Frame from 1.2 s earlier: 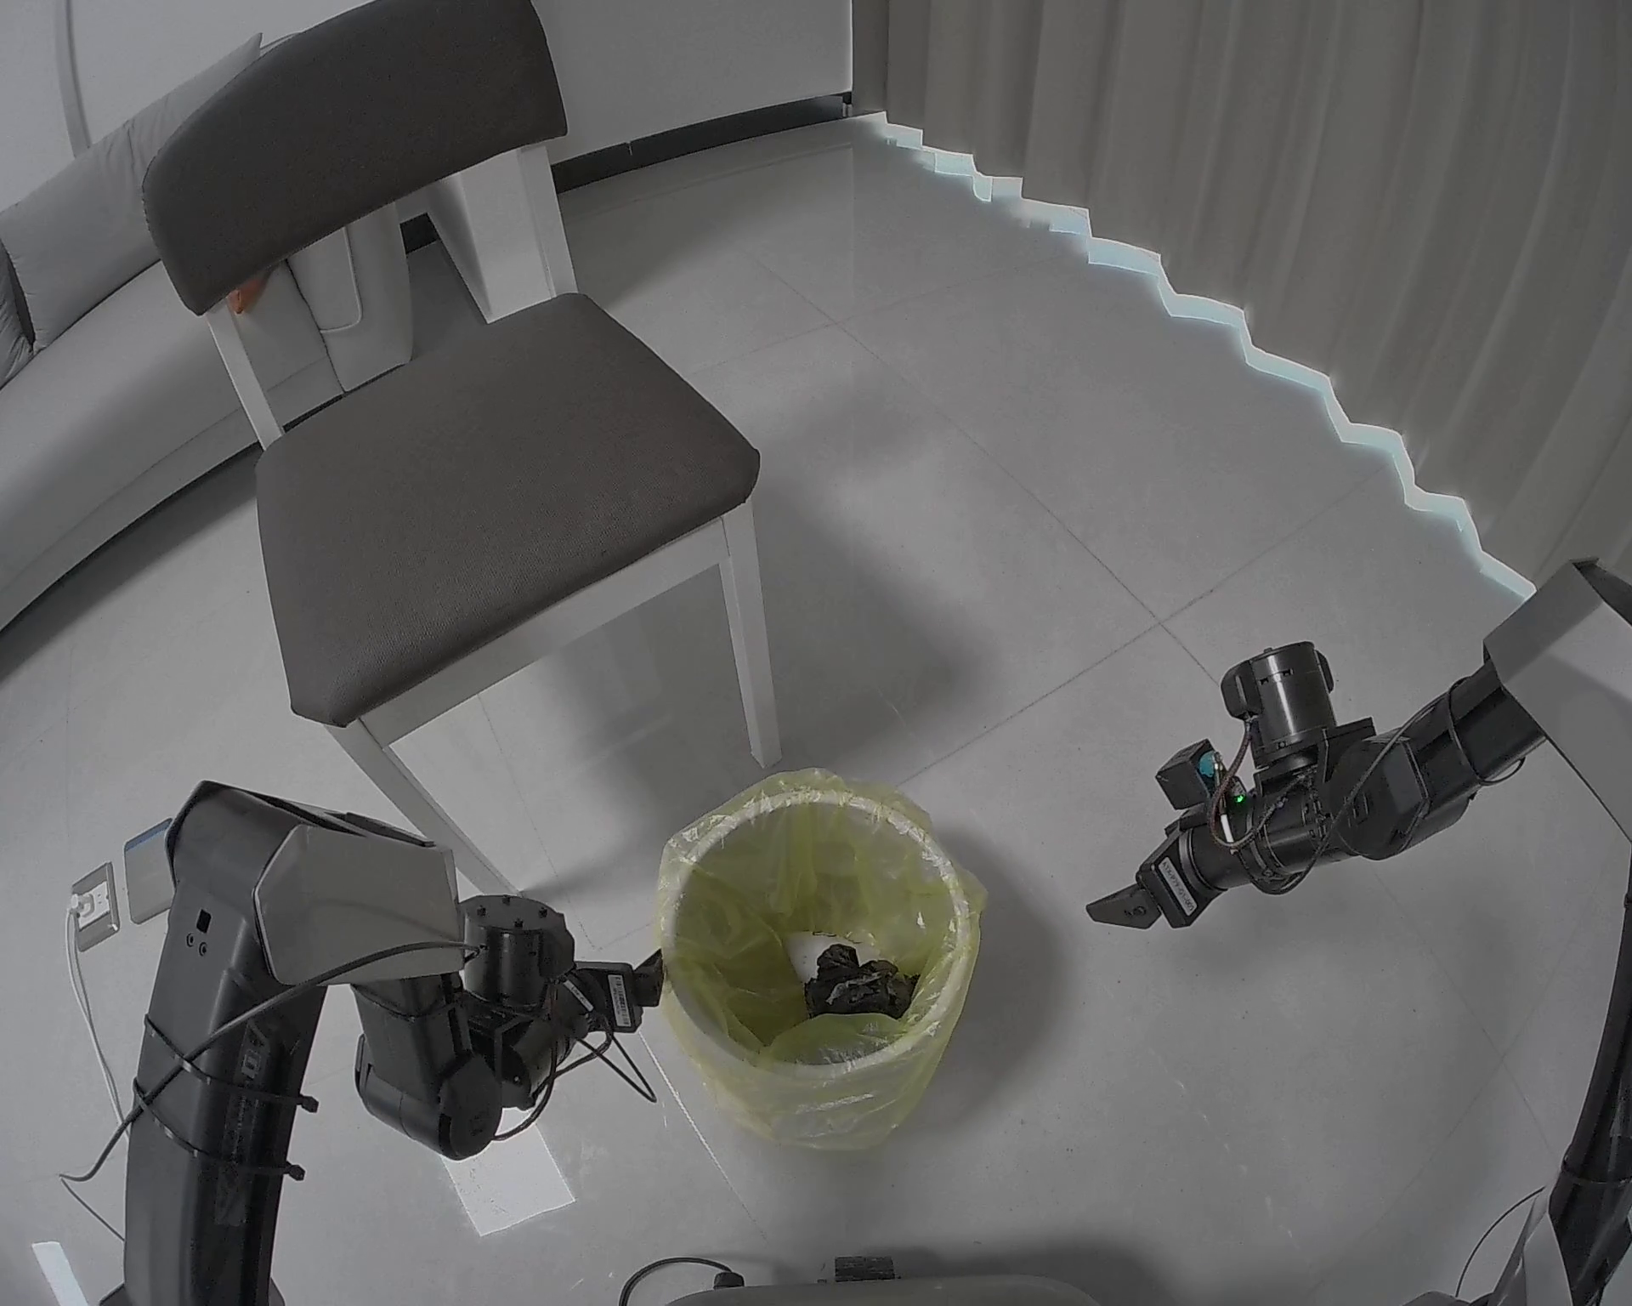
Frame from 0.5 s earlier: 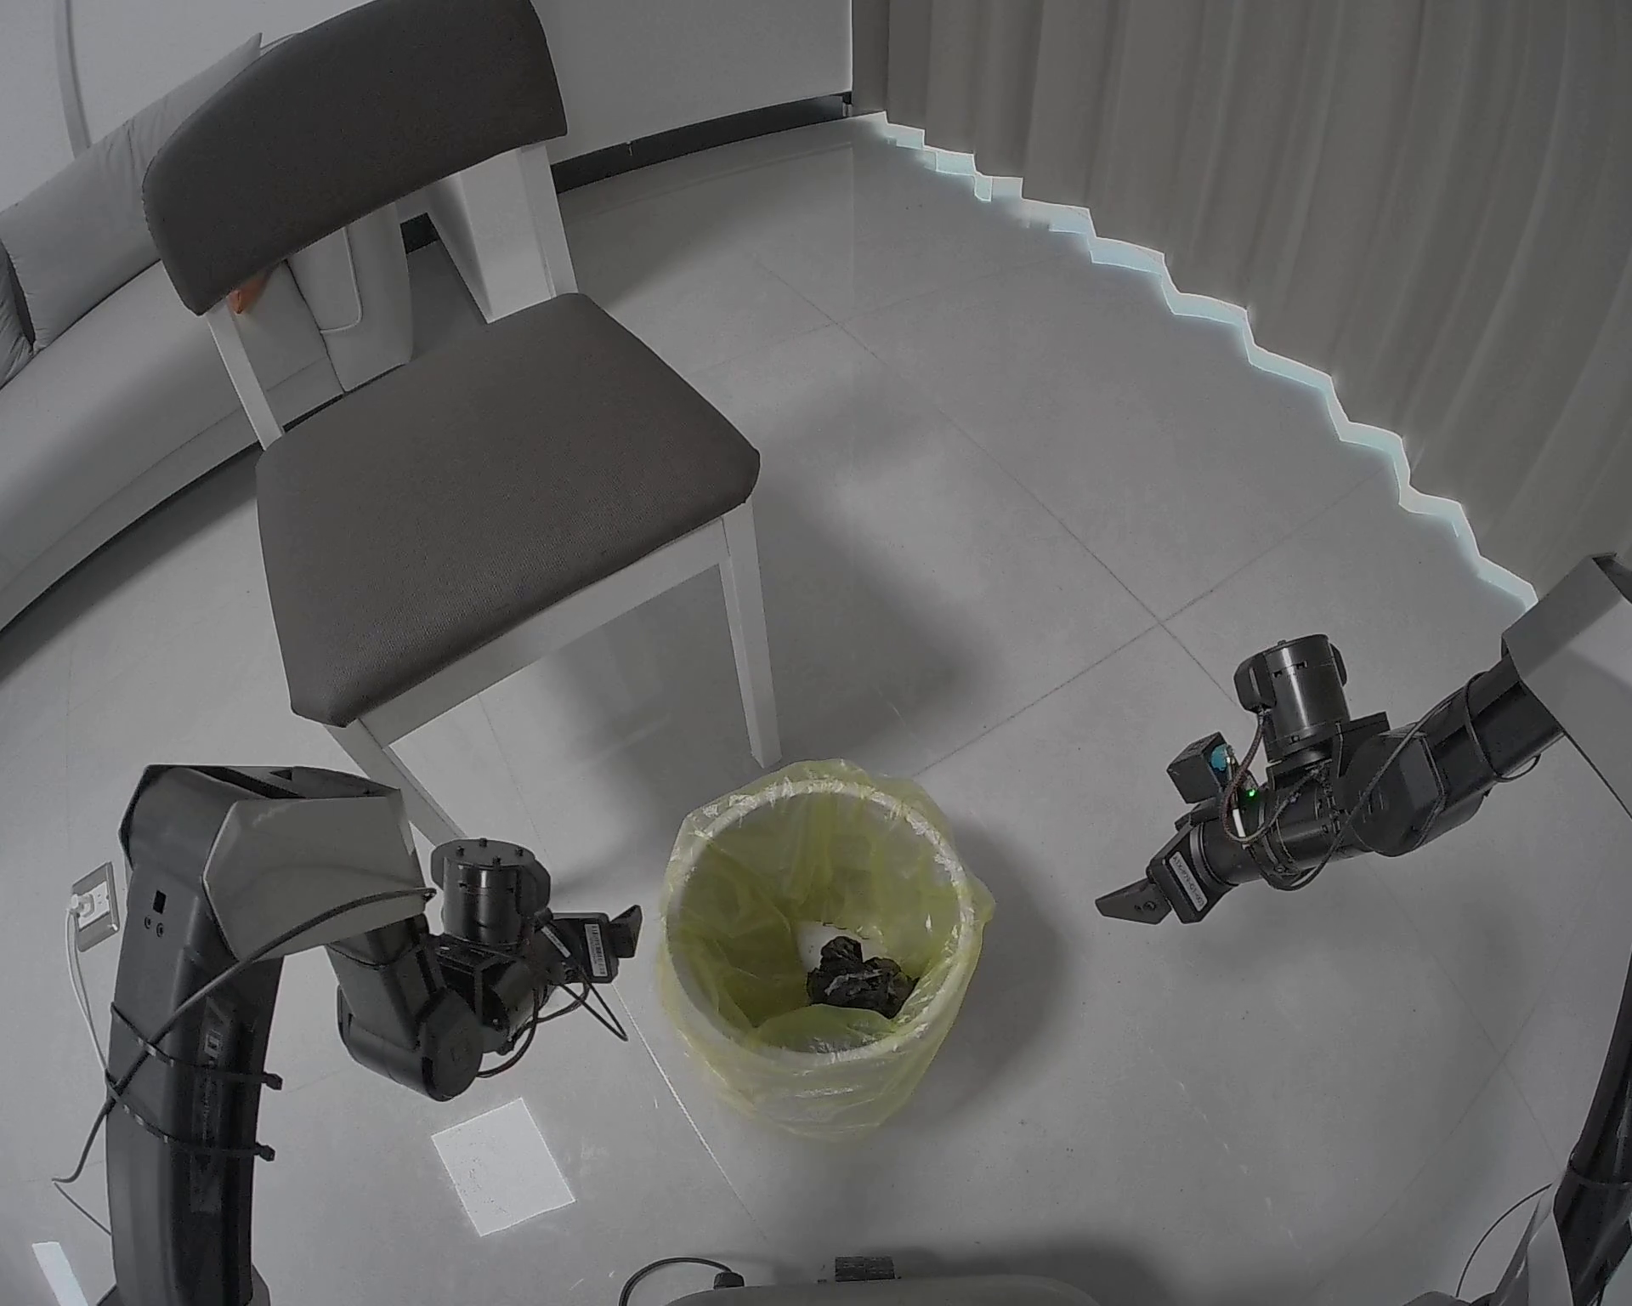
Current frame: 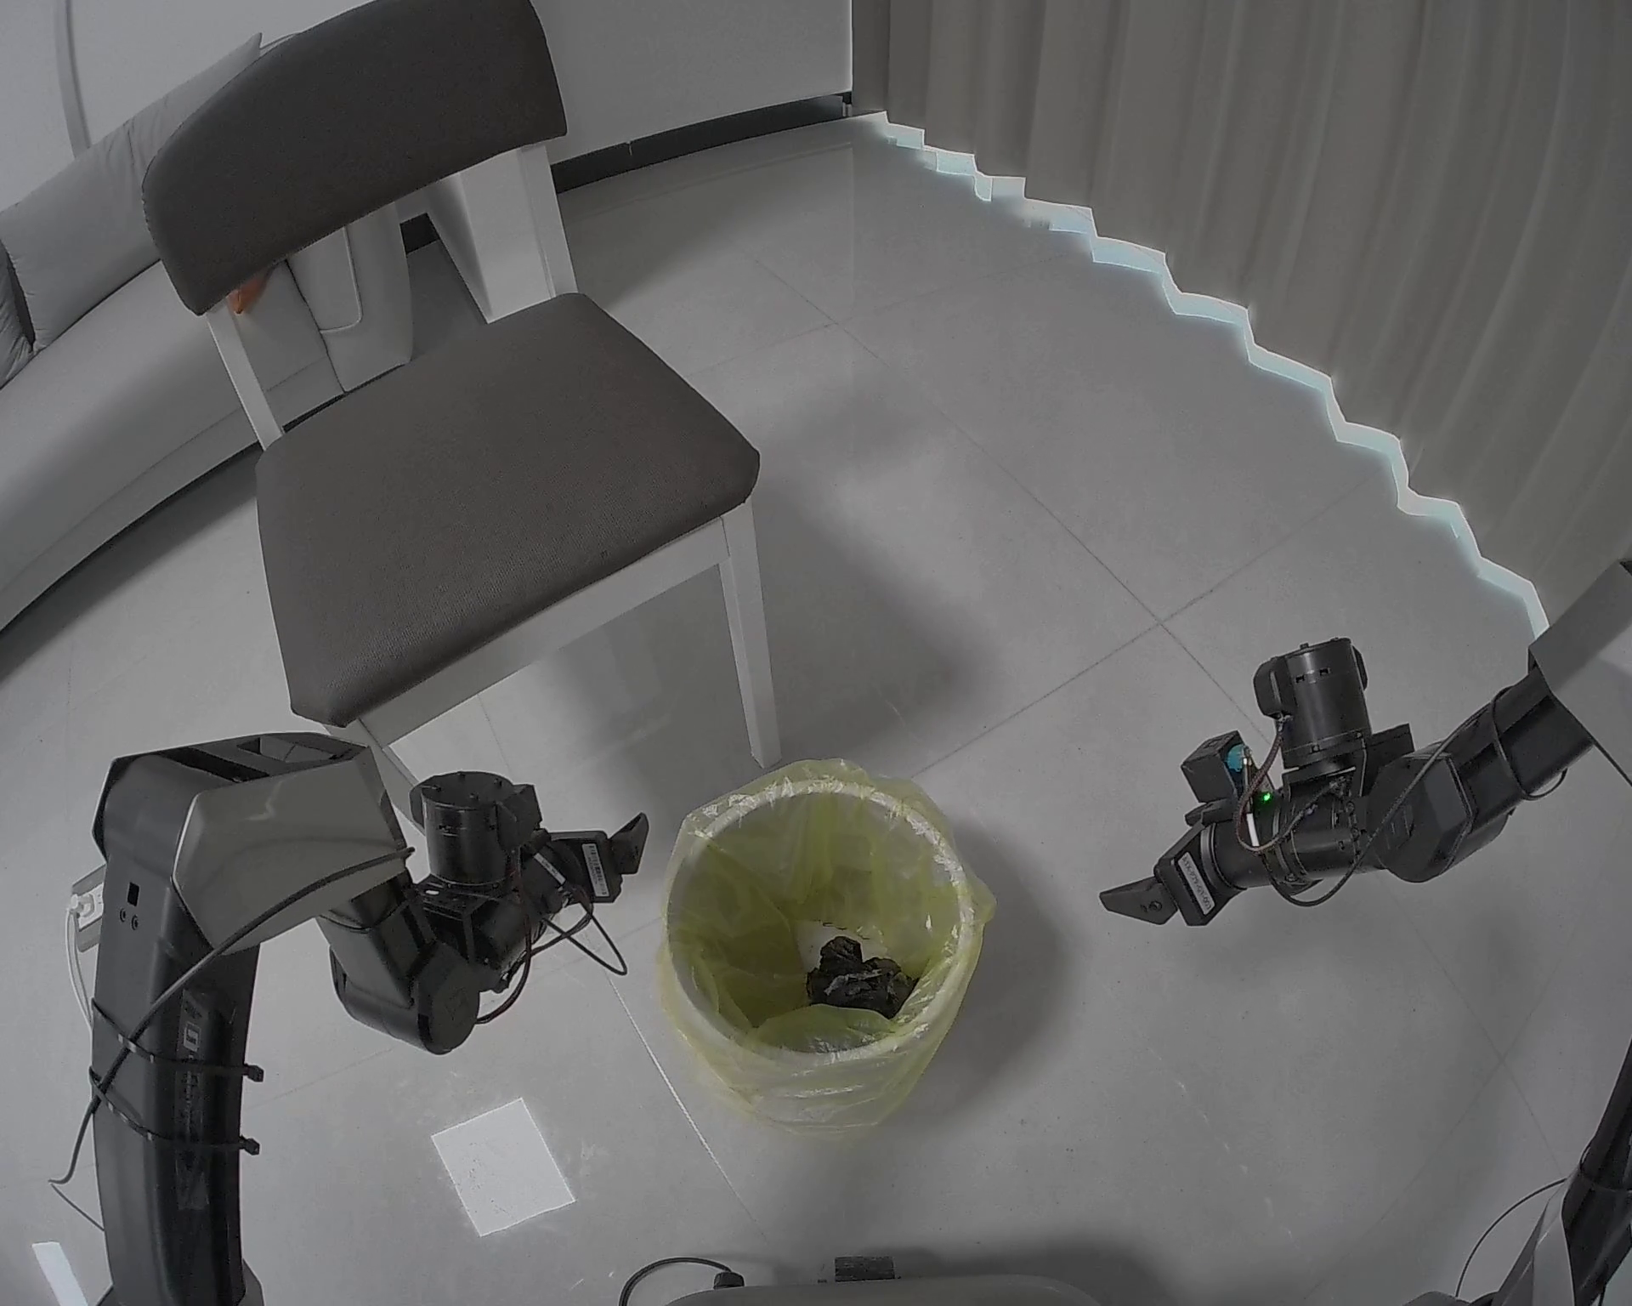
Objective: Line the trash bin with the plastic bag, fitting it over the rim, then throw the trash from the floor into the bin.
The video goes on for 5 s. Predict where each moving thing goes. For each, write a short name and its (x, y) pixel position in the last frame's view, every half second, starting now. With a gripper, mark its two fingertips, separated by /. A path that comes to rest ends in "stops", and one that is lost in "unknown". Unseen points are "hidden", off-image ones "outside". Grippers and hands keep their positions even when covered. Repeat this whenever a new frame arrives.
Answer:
robot's left gripper: (541, 831)/(643, 828) (580, 821)/(682, 822) (597, 840)/(698, 842) (596, 852)/(693, 852) (499, 820)/(599, 813) (409, 809)/(523, 812) (233, 829)/(341, 847) (49, 964)/(131, 1015) (83, 1095)/(199, 1153) stops
robot's right gripper: (1107, 893)/(1189, 820) (1119, 906)/(1203, 830) (1126, 912)/(1210, 836) (1143, 891)/(1234, 825) (1200, 832)/(1300, 778) (1388, 831)/(1486, 783) (1517, 991)/(1601, 921) (1552, 1060)/(1630, 997) (1594, 1038)/outside (1541, 1092)/(1626, 1036) (1549, 1084)/(1630, 1035)

